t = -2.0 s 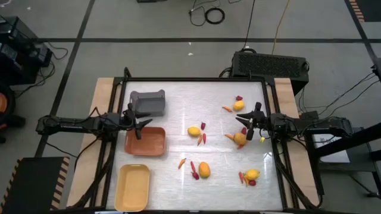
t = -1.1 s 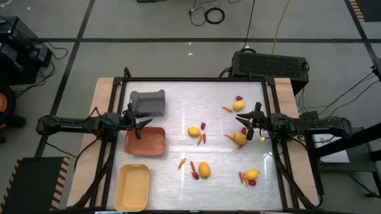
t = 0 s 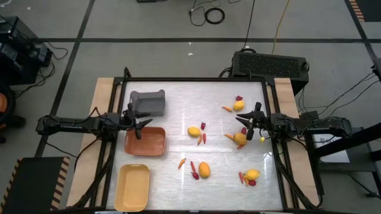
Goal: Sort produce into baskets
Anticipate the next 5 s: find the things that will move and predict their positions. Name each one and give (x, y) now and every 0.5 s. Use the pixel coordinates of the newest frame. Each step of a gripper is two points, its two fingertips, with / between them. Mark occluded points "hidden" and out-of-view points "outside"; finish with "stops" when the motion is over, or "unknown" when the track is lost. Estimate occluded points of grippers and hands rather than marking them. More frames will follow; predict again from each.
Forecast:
robot's left gripper: (151, 115)/(153, 120) (151, 115)/(153, 120) (151, 115)/(153, 120) (152, 115)/(153, 117) (155, 103)/(156, 107) (181, 110)/(181, 115) (190, 127)/(189, 133) (198, 127)/(197, 136) (199, 126)/(197, 138) (197, 125)/(195, 137) (196, 127)/(195, 135)
robot's right gripper: (235, 118)/(236, 115) (235, 118)/(236, 115) (235, 118)/(236, 115) (235, 116)/(236, 115) (236, 115)/(236, 113) (234, 119)/(233, 117) (214, 137)/(214, 135) (210, 146)/(209, 143) stops

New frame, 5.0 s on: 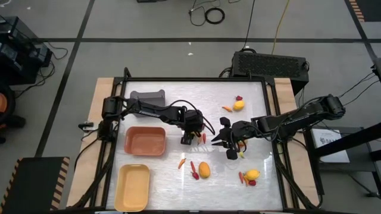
yellow lemon: (194, 131) (182, 119) (162, 103) (147, 98) (144, 102) (149, 107) stops
robot's left gripper: (196, 127)/(195, 135) (184, 116)/(183, 123) (158, 97)/(161, 103) (144, 95)/(149, 100) (141, 93)/(147, 99) (141, 93)/(148, 100) (175, 91)/(179, 100) (187, 104)/(190, 113) (202, 136)/(201, 147) (208, 162)/(203, 174) (223, 160)/(221, 172)
robot's right gripper: (212, 145)/(211, 142) (211, 139)/(211, 137) (210, 137)/(210, 134) (206, 135)/(206, 132) (206, 134)/(206, 132) (207, 134)/(206, 132) (211, 129)/(211, 126) (209, 119)/(210, 116) (217, 129)/(218, 127) (226, 144)/(226, 142) (234, 144)/(234, 142)

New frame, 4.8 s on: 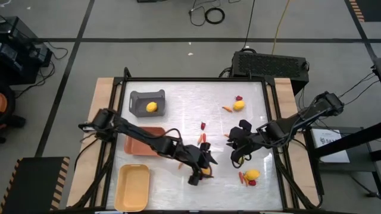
robot's left gripper: (218, 164)/(214, 177) (231, 148)/(229, 160) (243, 134)/(241, 145) (244, 133)/(240, 144) (241, 132)/(238, 142) (241, 133)/(237, 143) (240, 134)/(237, 144) stops
robot's right gripper: (227, 144)/(228, 142) (241, 139)/(242, 137) (241, 139)/(242, 136) (240, 139)/(241, 137) (240, 139)/(241, 136) (240, 139)/(241, 136) (245, 142)/(246, 140) (254, 144)/(255, 143) (254, 140)/(254, 140) (249, 143)/(249, 143) (243, 143)/(243, 143)

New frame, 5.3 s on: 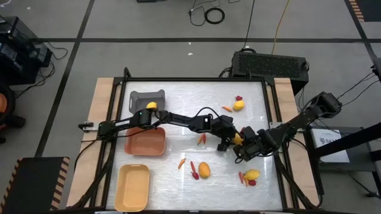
yellow lemon: (152, 107) (152, 107) (152, 107) (152, 107) (152, 107) (152, 107) (152, 107) (148, 107) (141, 107) stops
orange mango: (238, 139) (235, 136) (227, 128) hidden (169, 89) (157, 94) (157, 99) (156, 103) stops
robot's left gripper: (238, 135)/(236, 145) (238, 135)/(236, 144) (230, 127)/(228, 136) (187, 107)/(186, 116) (160, 88)/(163, 97) (145, 98)/(148, 106) (148, 97)/(151, 106) (153, 97)/(156, 107) (174, 103)/(176, 113) (209, 107)/(210, 118) (222, 111)/(225, 121)
robot's right gripper: (243, 142)/(243, 142) (243, 142)/(243, 142) (239, 143)/(239, 143) (237, 147)/(237, 147) (235, 147)/(235, 147) (232, 149)/(232, 149) (230, 150)/(230, 150) (230, 150)/(230, 150) (230, 148)/(230, 148) (230, 148)/(230, 148) (244, 128)/(244, 128)

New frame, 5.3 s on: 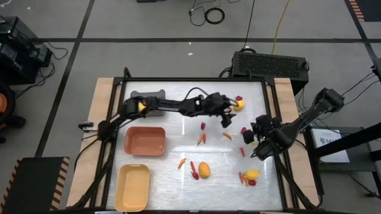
small orange carrot: (227, 109) hidden hidden hidden hidden hidden (225, 118) stops
robot's left gripper: (232, 104)/(236, 114) (238, 98)/(243, 107) (241, 100)/(246, 109) (240, 102)/(245, 110) (239, 102)/(243, 111) (236, 103)/(240, 113) (239, 103)/(242, 113) (236, 103)/(240, 113) stops
robot's right gripper: (252, 123)/(252, 123) (254, 119)/(254, 119) (255, 118)/(255, 118) (255, 118)/(255, 118) (255, 118)/(255, 118) (256, 117)/(256, 117) (255, 106)/(255, 106) (252, 99)/(252, 99) (250, 101)/(250, 101) (242, 104)/(242, 104) (240, 106)/(240, 106)

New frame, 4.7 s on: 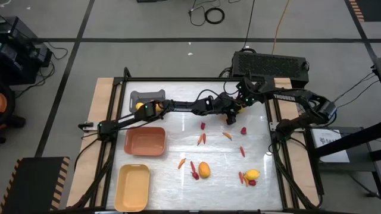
yellow lemon: (239, 108) (239, 111) (240, 114) (243, 115) (246, 116) (247, 118) hidden hidden hidden (238, 119) (238, 119)
robot's left gripper: (236, 103)/(239, 113) (237, 107)/(239, 116) (239, 110)/(241, 119) (237, 111)/(239, 121) stops
robot's right gripper: (241, 104)/(241, 104) (240, 106)/(240, 106) (241, 107)/(241, 107) (253, 106)/(253, 106) (255, 111)/(255, 111) (254, 116)/(254, 116) (245, 121)/(245, 121) (247, 125)/(247, 125) (253, 115)/(253, 115) (248, 115)/(248, 115) (247, 117)/(247, 117)

